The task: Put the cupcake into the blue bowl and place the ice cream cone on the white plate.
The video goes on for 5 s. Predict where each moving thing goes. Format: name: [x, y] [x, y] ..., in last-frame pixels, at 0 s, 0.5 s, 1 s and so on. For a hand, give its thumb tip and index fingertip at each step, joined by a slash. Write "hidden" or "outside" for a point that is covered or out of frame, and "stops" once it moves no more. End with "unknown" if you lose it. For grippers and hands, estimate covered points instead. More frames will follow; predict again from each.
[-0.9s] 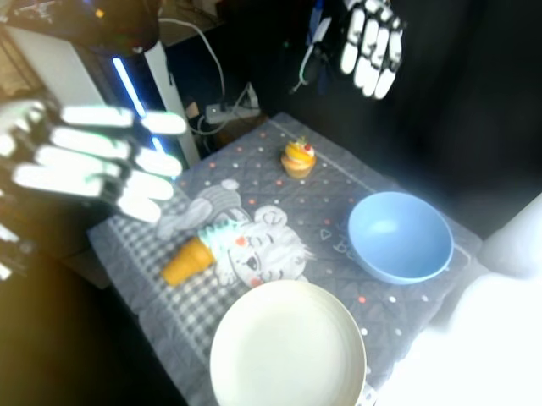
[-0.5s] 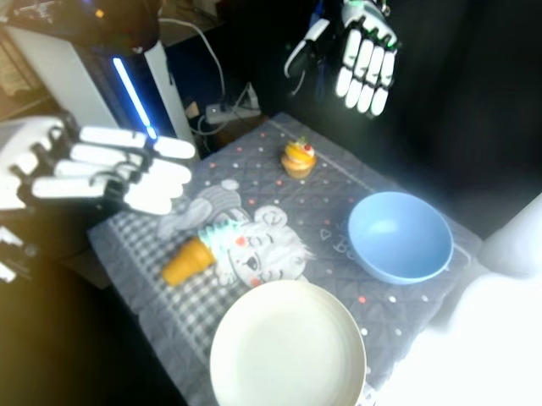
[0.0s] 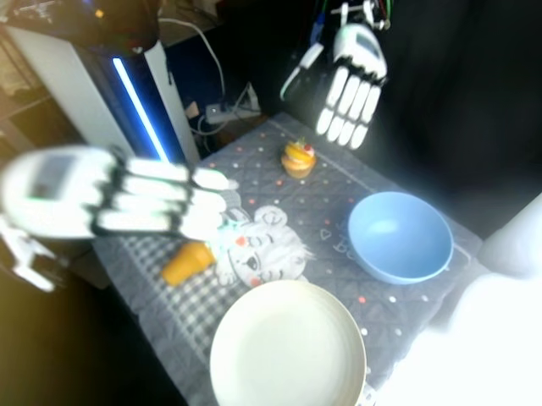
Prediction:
yellow-topped cupcake: [298, 159] [298, 159] [298, 159] [298, 159] [298, 159] [297, 155] [298, 155] [303, 148] [349, 143] [398, 165] [418, 197]
mint ice cream cone: [202, 251] [202, 251] [202, 251] [202, 251] [202, 251] [202, 251] [202, 251] [207, 228] [230, 240] [264, 271] [289, 303]
left robot hand: [174, 186]/[235, 184] [186, 207]/[242, 216] [191, 213]/[246, 221] [191, 221]/[245, 231] [185, 229]/[238, 244] [188, 240]/[220, 255] [190, 243]/[214, 257] [191, 218]/[216, 234] [209, 228]/[236, 248] [242, 256]/[271, 282] [271, 287]/[306, 321]
right robot hand: [283, 98]/[320, 133] [279, 115]/[311, 159] [276, 118]/[304, 165] [271, 122]/[294, 173] [272, 127]/[293, 178] [283, 137]/[294, 168] [287, 142]/[295, 166] [289, 134]/[298, 158] [328, 134]/[348, 151] [371, 157]/[404, 178] [390, 187]/[427, 217]

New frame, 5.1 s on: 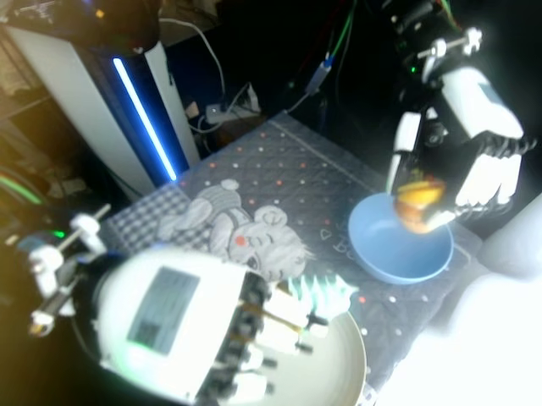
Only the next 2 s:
yellow-topped cupcake: [418, 203] [410, 217] [397, 232] [394, 237] [391, 242]
mint ice cream cone: [292, 310] [293, 313] [276, 345] [273, 351] [269, 356]
white plate: [288, 355] [288, 355] [288, 355] [284, 359] [279, 362]
left robot hand: [275, 293]/[312, 328] [276, 294]/[312, 332] [266, 272]/[365, 331] [256, 240]/[354, 263] [246, 207]/[343, 195]
right robot hand: [390, 192]/[428, 223] [382, 206]/[414, 234] [390, 210]/[435, 256] [378, 184]/[443, 222] [367, 157]/[451, 189]

